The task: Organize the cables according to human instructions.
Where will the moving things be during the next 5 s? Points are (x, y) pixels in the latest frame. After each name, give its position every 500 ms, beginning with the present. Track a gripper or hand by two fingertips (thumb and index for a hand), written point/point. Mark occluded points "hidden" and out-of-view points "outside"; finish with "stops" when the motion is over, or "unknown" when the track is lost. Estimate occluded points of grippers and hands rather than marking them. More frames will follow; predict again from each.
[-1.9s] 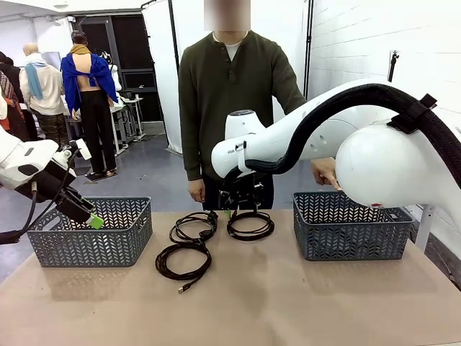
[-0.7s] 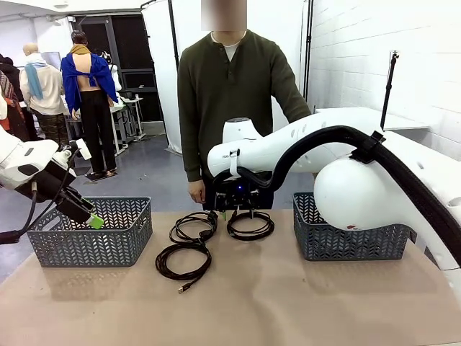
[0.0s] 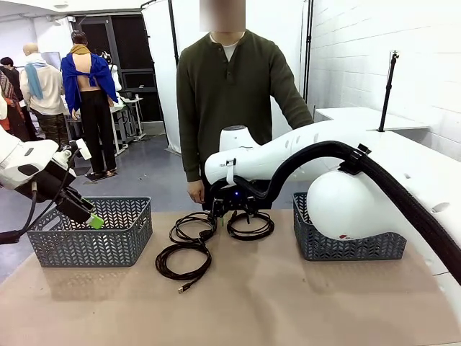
coiled black cable: (251, 226) (251, 226) (251, 226) (251, 226) (257, 226) (259, 224) (254, 211) (254, 200) (254, 190) (254, 190) (256, 186)
hand on the right: outside outside outside outside outside outside (318, 183)/(330, 191) (296, 188)/(304, 194) (274, 193)/(277, 197) stops
robot's right gripper: (247, 223)/(223, 224) (247, 225)/(223, 227) (249, 227)/(225, 228) (248, 229)/(228, 230) (241, 229)/(234, 230) (239, 227)/(237, 227) (232, 209)/(229, 209) (231, 201)/(229, 202) (245, 201)/(244, 202) (245, 201)/(244, 203) (246, 197)/(245, 199)

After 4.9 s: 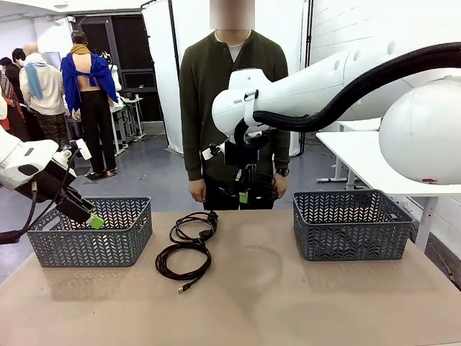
coiled black cable: (254, 189) (268, 177) (305, 178) (324, 186) (339, 192) (340, 195) (341, 210) (343, 225) (344, 235) stops
robot's right gripper: (245, 200)/(244, 201) (264, 187)/(264, 189) (309, 193)/(309, 195) (337, 201)/(338, 202) (345, 207)/(346, 209) (345, 208)/(346, 210) (349, 210)/(350, 213) (351, 215)/(353, 217) (346, 210)/(350, 219) (345, 202)/(352, 219) (347, 202)/(354, 218)

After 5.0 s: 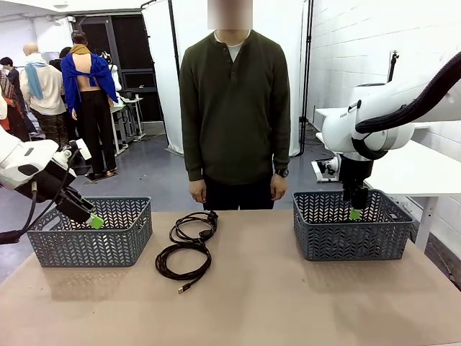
hand on the left: (205, 200)/(201, 203) (204, 200)/(201, 202) (204, 200)/(200, 202) (204, 200)/(200, 202) (204, 200)/(200, 202) (204, 200)/(200, 202) (160, 191)/(152, 194) (143, 189)/(130, 195) stops
hand on the right: (272, 198)/(275, 200) (271, 198)/(275, 200) (271, 198)/(275, 200) (271, 198)/(274, 200) (271, 198)/(274, 200) (271, 198)/(274, 200) (273, 198)/(277, 200) (282, 196)/(286, 198) (293, 193)/(296, 196) (296, 193)/(299, 196) (282, 196)/(286, 198)
robot's right gripper: (347, 202)/(354, 218) (345, 198)/(349, 214) (334, 187)/(331, 201) (316, 196)/(306, 211) (307, 213)/(296, 229) stops

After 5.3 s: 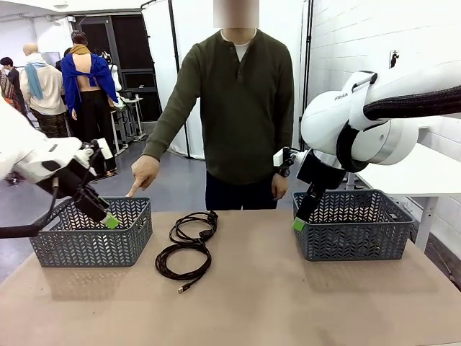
robot's left gripper: (115, 225)/(107, 209) (157, 224)/(146, 211) (175, 230)/(161, 218) (176, 230)/(162, 218) (180, 234)/(164, 223) (200, 240)/(179, 231) (216, 245)/(193, 239) (217, 247)/(194, 240) (219, 247)/(193, 243) (219, 251)/(190, 250) (221, 256)/(192, 256)

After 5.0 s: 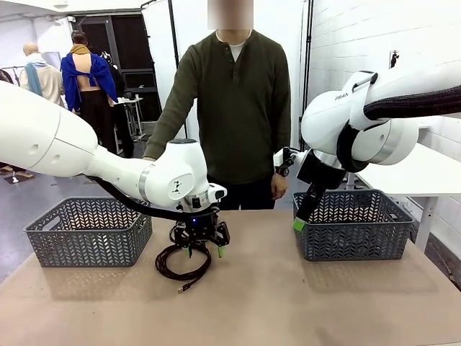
coiled black USB cable: (184, 263) (184, 263) (184, 263) (184, 263) (184, 263) (184, 263) (187, 265) (186, 262) (184, 257) (177, 232) (179, 213)
hand on the left: (140, 188)/(126, 197) (140, 188)/(126, 197) (140, 188)/(126, 197) (140, 188)/(126, 197) (140, 188)/(126, 197) (140, 188)/(126, 197) (140, 188)/(126, 197) (140, 188)/(126, 197) (140, 188)/(126, 197) (167, 193)/(155, 197) (201, 199)/(197, 202)
robot's left gripper: (221, 256)/(192, 256) (224, 251)/(195, 253) (226, 254)/(197, 256) (226, 256)/(197, 258) (227, 258)/(199, 260) (222, 261)/(203, 262) (216, 262)/(211, 263) (217, 262)/(213, 262) (214, 253)/(210, 254) (205, 231)/(201, 231) (196, 220)/(193, 218)

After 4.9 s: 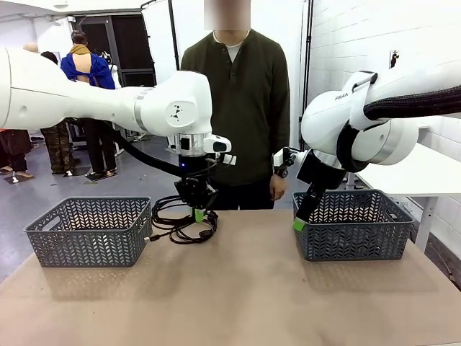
coiled black USB cable: (179, 214) (179, 210) (175, 205) (171, 199) (148, 195) (132, 197) (116, 199) (109, 198) (105, 198) stops
robot's left gripper: (200, 220)/(196, 219) (193, 219)/(191, 218) (192, 221)/(190, 219) (184, 212)/(183, 210) (141, 204)/(141, 202) (115, 205)/(116, 203) (103, 213)/(105, 210) (106, 212)/(107, 210) (98, 213)/(99, 211) (94, 209)/(95, 208) (94, 213)/(96, 211)

